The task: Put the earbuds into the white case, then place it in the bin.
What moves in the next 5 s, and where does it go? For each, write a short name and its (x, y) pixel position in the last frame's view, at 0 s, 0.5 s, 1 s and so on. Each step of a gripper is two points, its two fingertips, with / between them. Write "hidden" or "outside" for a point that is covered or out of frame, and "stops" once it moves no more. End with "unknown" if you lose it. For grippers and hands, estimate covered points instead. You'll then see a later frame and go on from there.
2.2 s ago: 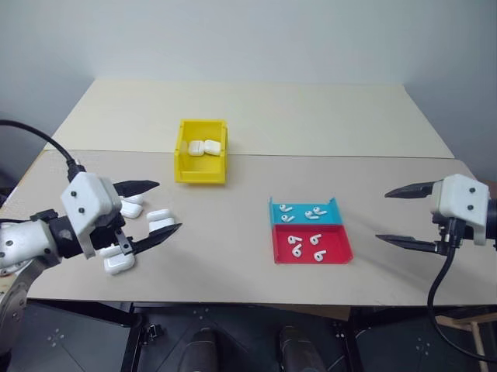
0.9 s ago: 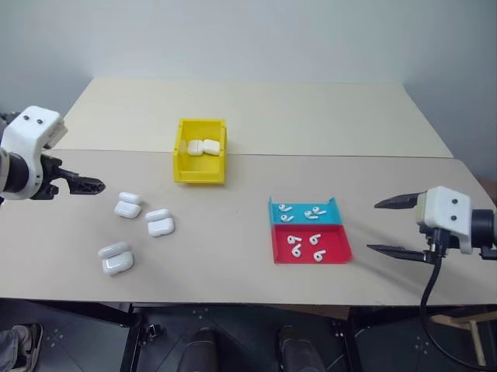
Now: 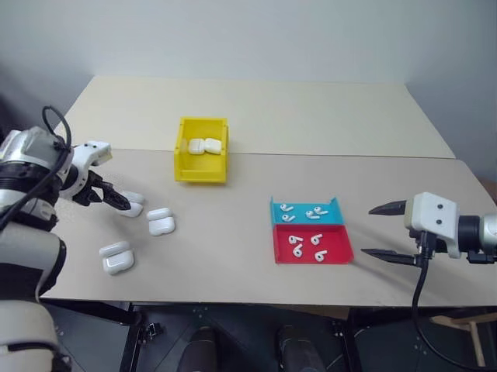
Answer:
white earbud charging case: (129, 205) (129, 205) (129, 205) (128, 175) (146, 147) (222, 199) (227, 222) (230, 236) stops
left gripper: (121, 197)/(130, 208) (125, 199)/(139, 213) (125, 199)/(142, 215) (124, 175)/(139, 189) (143, 148)/(160, 166) (218, 193)/(238, 220) (223, 212)/(241, 243) (226, 224)/(243, 256) (227, 223)/(243, 255) stops
right gripper: (368, 212)/(360, 250) (368, 212)/(360, 249) (369, 212)/(360, 249) (374, 207)/(364, 245) (375, 203)/(369, 243) (351, 225)/(364, 270) (336, 232)/(343, 264) (325, 238)/(327, 260) (319, 243)/(321, 261) (318, 247)/(320, 261) (318, 248)/(320, 260)

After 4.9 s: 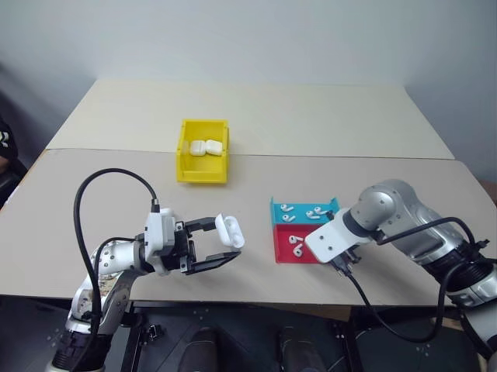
white earbud charging case: (230, 232) (230, 232) (231, 232) (248, 224) (270, 212) (278, 212) (277, 212) (277, 212) (277, 212) (271, 219) (256, 235)
white earbud: hidden hidden hidden hidden (323, 148) (301, 174) (285, 192) (282, 197) (282, 199) (276, 209) (260, 224)
left gripper: (226, 222)/(241, 252) (226, 222)/(241, 252) (227, 222)/(242, 252) (244, 212)/(261, 246) (266, 201)/(283, 239) (275, 199)/(291, 240) (273, 198)/(290, 240) (273, 198)/(289, 240) (273, 199)/(287, 240) (267, 205)/(280, 245) (255, 220)/(266, 259)
right gripper: (318, 248)/(320, 260) (318, 250)/(319, 259) (318, 251)/(319, 258) (318, 202)/(317, 213) (318, 140)/(315, 156) (295, 164)/(293, 183) (280, 182)/(279, 200) (278, 187)/(276, 205) (279, 186)/(278, 208) (287, 186)/(287, 212) (303, 190)/(305, 210)

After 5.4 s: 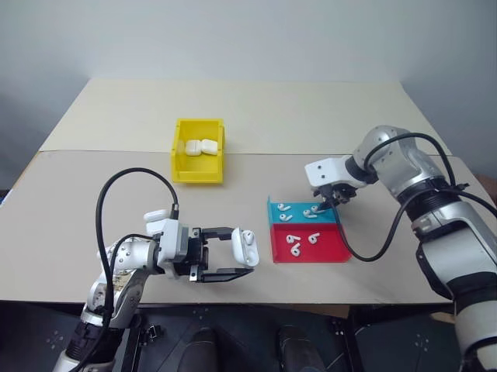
white earbud charging case: (245, 248) (247, 245) (251, 238) (251, 239) (251, 241) (252, 239) (266, 224) (281, 211) (286, 208) stops
white earbud: (248, 237) (250, 234) (253, 227) (253, 229) (254, 230) (255, 228) (268, 213) (284, 199) (288, 196) stops
white earbud: (319, 211) (319, 211) (319, 211) (315, 209) (315, 208) (315, 208) (333, 151) (345, 135) (315, 188) (300, 204) (297, 210)
left gripper: (245, 232)/(254, 270) (246, 229)/(256, 267) (250, 223)/(259, 259) (250, 225)/(259, 260) (250, 226)/(259, 262) (252, 223)/(260, 259) (263, 210)/(276, 246) (276, 198)/(292, 234) (281, 195)/(297, 231) stops
right gripper: (315, 194)/(319, 209) (315, 195)/(321, 210) (312, 201)/(317, 215) (312, 203)/(316, 214) (312, 205)/(315, 212) (312, 205)/(315, 212) (334, 144)/(330, 155) (347, 125)/(341, 140) (316, 179)/(311, 195) (301, 196)/(297, 210) (296, 202)/(293, 216)

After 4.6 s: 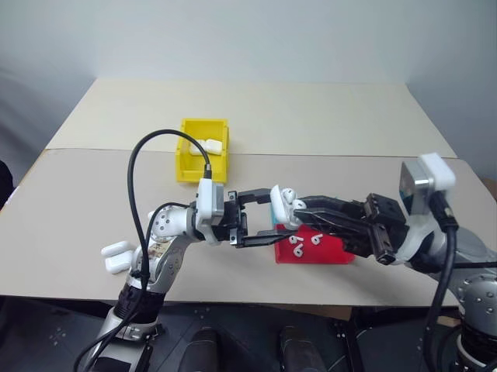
white earbud charging case: (286, 208) (288, 209) (289, 209) (289, 208) (291, 204) (294, 202) (296, 204) (298, 206) (291, 192) (245, 123) (204, 139)
white earbud: (288, 196) (290, 197) (291, 198) (291, 198) (293, 193) (297, 190) hidden hidden hidden hidden hidden
left gripper: (281, 195)/(298, 231) (283, 196)/(300, 232) (284, 197)/(301, 232) (285, 196)/(301, 232) (287, 193)/(303, 227) (290, 190)/(306, 223) (291, 191)/(306, 224) (292, 193)/(306, 226) (283, 180)/(299, 211) (233, 121)/(259, 137) (196, 138)/(213, 140)
right gripper: (297, 199)/(294, 213) (296, 203)/(293, 217) (297, 204)/(294, 219) (296, 199)/(293, 218) (293, 167)/(287, 210) (273, 178)/(270, 205) (268, 199)/(266, 203) (272, 204)/(271, 208) (286, 185)/(284, 189) (302, 125)/(301, 129) (311, 133)/(311, 136)

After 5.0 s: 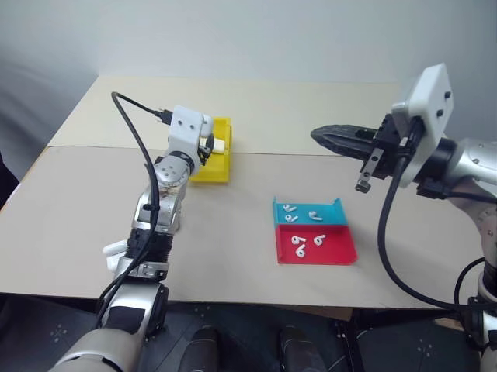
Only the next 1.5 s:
white earbud charging case: (204, 139) hidden (200, 165) (200, 165)
left gripper: (196, 138)/(213, 140) (175, 138)/(219, 141) (173, 141)/(216, 152) (162, 160)/(188, 195)
right gripper: (311, 133)/(311, 136) (312, 148)/(312, 151) (322, 188)/(322, 192) (367, 208)/(366, 211)

